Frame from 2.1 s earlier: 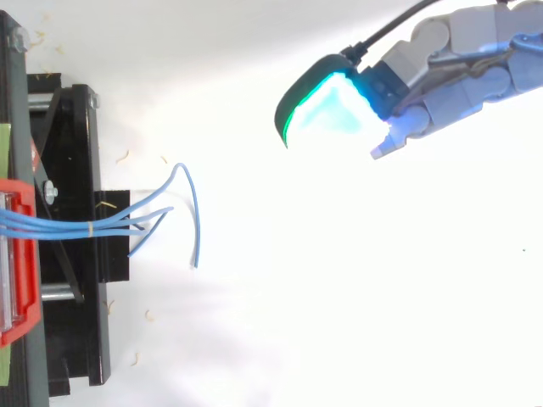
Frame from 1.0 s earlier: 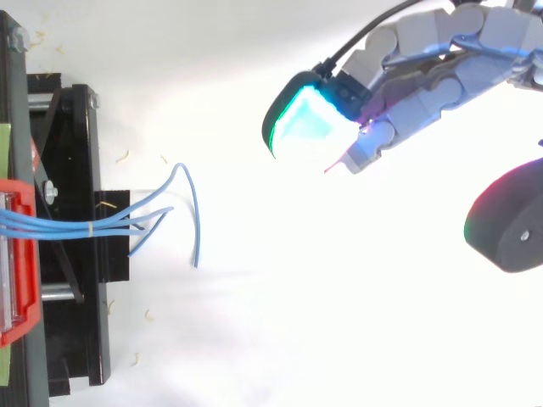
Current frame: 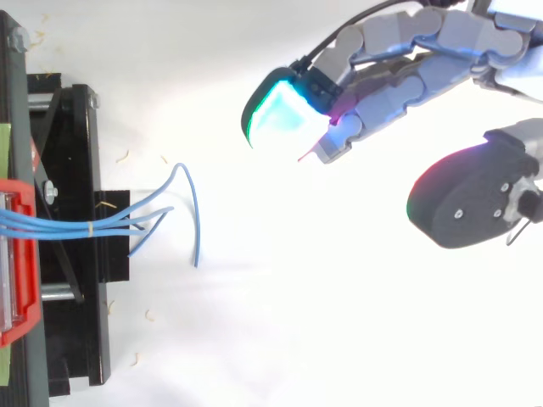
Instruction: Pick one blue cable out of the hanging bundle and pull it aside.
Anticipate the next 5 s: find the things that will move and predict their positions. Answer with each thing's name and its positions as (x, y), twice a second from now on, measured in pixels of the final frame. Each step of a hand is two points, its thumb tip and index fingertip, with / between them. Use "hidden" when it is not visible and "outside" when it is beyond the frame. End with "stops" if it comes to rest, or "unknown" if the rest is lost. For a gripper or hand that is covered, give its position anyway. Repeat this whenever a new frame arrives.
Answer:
blue cable: (78, 235) (78, 235) (78, 235) (78, 235) (78, 235) (78, 235) (78, 236) (78, 241) (80, 254) (82, 269) (83, 282)
blue cable with yellow band: (109, 225) (109, 225) (109, 225) (109, 225) (109, 225) (109, 225) (109, 226) (107, 234) (104, 250) (101, 269) (98, 285)
long blue cable: (146, 202) (146, 202) (146, 202) (146, 202) (146, 202) (146, 203) (145, 205) (139, 220) (137, 239) (137, 259) (137, 277)
five-fingered robot hand: (401, 202)/(268, 162) (350, 190)/(240, 157) (299, 178)/(212, 152) (257, 172)/(189, 152) (230, 172)/(174, 160) (215, 181)/(161, 168) (193, 207)/(137, 185) (176, 222)/(119, 204) (165, 256)/(110, 235) (156, 294)/(104, 268) (146, 328)/(98, 298)

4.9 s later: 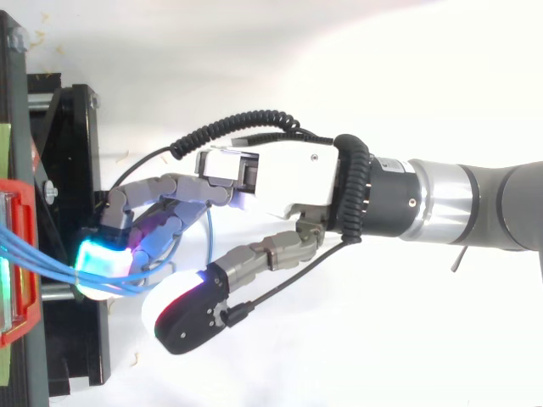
blue cable: (83, 281) (85, 287) (86, 295) (86, 296) (87, 288) (90, 282) (93, 277) (97, 274) (102, 270) (106, 265) (105, 252)
blue cable with yellow band: (98, 283) (97, 292) (96, 302) (96, 304) (98, 297) (100, 290) (103, 285) (106, 282) (108, 279) (111, 274) (112, 259)
long blue cable: (137, 275) (136, 288) (135, 302) (138, 306) (139, 296) (140, 290) (143, 288) (145, 282) (147, 273) (149, 264) (150, 251)
five-fingered robot hand: (148, 325)/(98, 295) (135, 338)/(88, 308) (123, 344)/(81, 318) (119, 341)/(88, 326) (113, 332)/(88, 323) (113, 332)/(90, 320) (122, 342)/(96, 315) (122, 339)/(104, 309) (120, 333)/(113, 304) (116, 322)/(119, 297) (108, 294)/(119, 285)

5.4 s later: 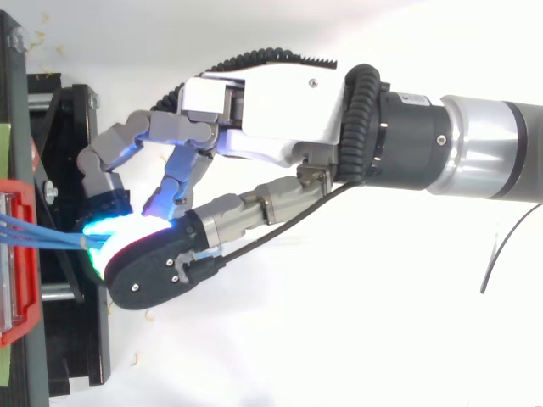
blue cable: (103, 242) (105, 243) (107, 245) (109, 245) (109, 244) (109, 243) (109, 236) (109, 229) (109, 231) (110, 238) (110, 241)
blue cable with yellow band: (114, 248) (116, 250) (118, 253) (119, 254) (120, 253) (121, 253) (122, 246) (123, 241) (123, 244) (125, 250) (119, 253)
long blue cable: (151, 241) (152, 246) (152, 251) (153, 253) (153, 251) (153, 250) (153, 242) (153, 236) (154, 238) (155, 247) (153, 249)
five-fingered robot hand: (101, 271)/(118, 275) (122, 292)/(124, 278) (143, 312)/(130, 281) (154, 319)/(133, 282) (151, 304)/(134, 279) (148, 289)/(134, 275) (135, 257)/(138, 271) (127, 237)/(141, 266) (145, 256)/(145, 267) (171, 289)/(155, 275) (161, 288)/(146, 277)

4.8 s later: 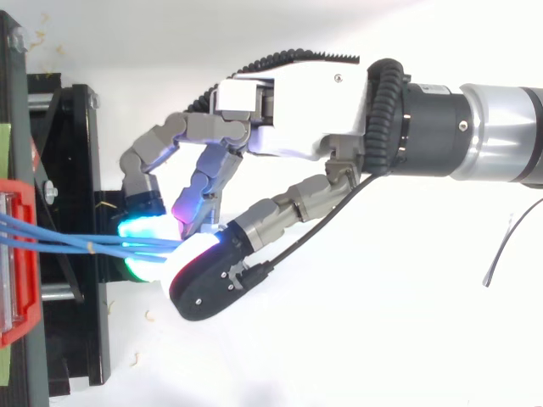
blue cable: (110, 242) (110, 233) (110, 226) (112, 221) (115, 215) (118, 209) (123, 207) (123, 209) (123, 207) (122, 204) (120, 201)
blue cable with yellow band: (122, 254) (118, 248) (121, 241) (121, 236) (123, 232) (123, 234) (121, 251) stops
long blue cable: (154, 249) (153, 242) (153, 236) (154, 229) (155, 224) (156, 219) (158, 214) (157, 215) (157, 212) (156, 209) (155, 205)
five-fingered robot hand: (165, 285)/(152, 277) (161, 292)/(144, 272) (152, 260)/(154, 267) (153, 255)/(162, 260) (169, 258)/(169, 253) (189, 263)/(178, 247) (207, 267)/(187, 243) (195, 250)/(186, 246) (180, 239)/(184, 243) (170, 222)/(183, 238) (160, 205)/(182, 232)

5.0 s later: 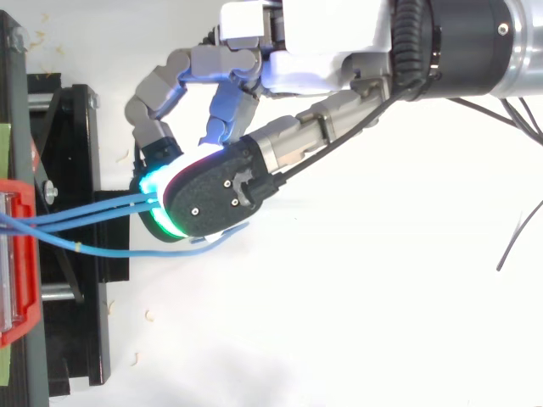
blue cable: (120, 201) (121, 208) (122, 205) (123, 209) (123, 214) (123, 214) (122, 214) (123, 216) (126, 220) (131, 226) (134, 235)
blue cable with yellow band: (121, 254) (120, 255) (122, 250) (122, 253) (122, 256) (118, 260) (89, 279) (70, 298) (55, 315) stops
long blue cable: (155, 205) (156, 213) (157, 212) (157, 218) (157, 224) (156, 230) (143, 278) (131, 302) (120, 318) stops
five-fingered robot hand: (160, 205)/(182, 232) (173, 222)/(175, 231) (184, 226)/(176, 230) (187, 234)/(179, 235) (191, 242)/(182, 240) (189, 246)/(172, 243) (177, 239)/(156, 234) (181, 240)/(164, 237) (189, 242)/(178, 243) (211, 252)/(205, 256) (227, 263)/(223, 269)

